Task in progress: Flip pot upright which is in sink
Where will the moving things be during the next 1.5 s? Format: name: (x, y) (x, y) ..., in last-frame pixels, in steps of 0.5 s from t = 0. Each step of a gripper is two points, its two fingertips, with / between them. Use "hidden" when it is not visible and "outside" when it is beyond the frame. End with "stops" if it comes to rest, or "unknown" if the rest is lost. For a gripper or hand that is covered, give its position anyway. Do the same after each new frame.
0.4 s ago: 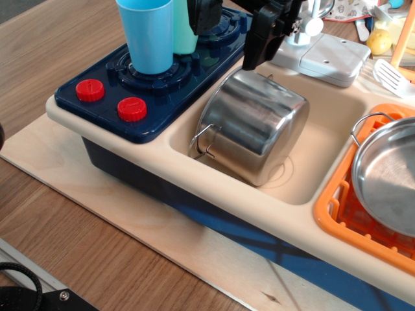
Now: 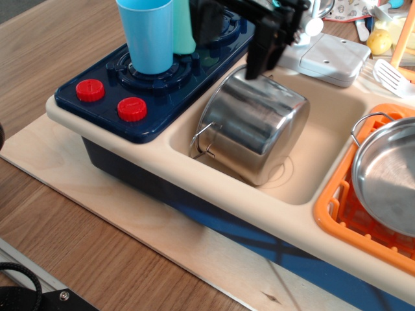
steel pot with handles: (251, 126) (251, 126) (250, 123) (255, 136)
black robot gripper: (251, 78)/(200, 44) (271, 87)/(223, 66) (294, 119)/(230, 84) (308, 142)/(280, 129)

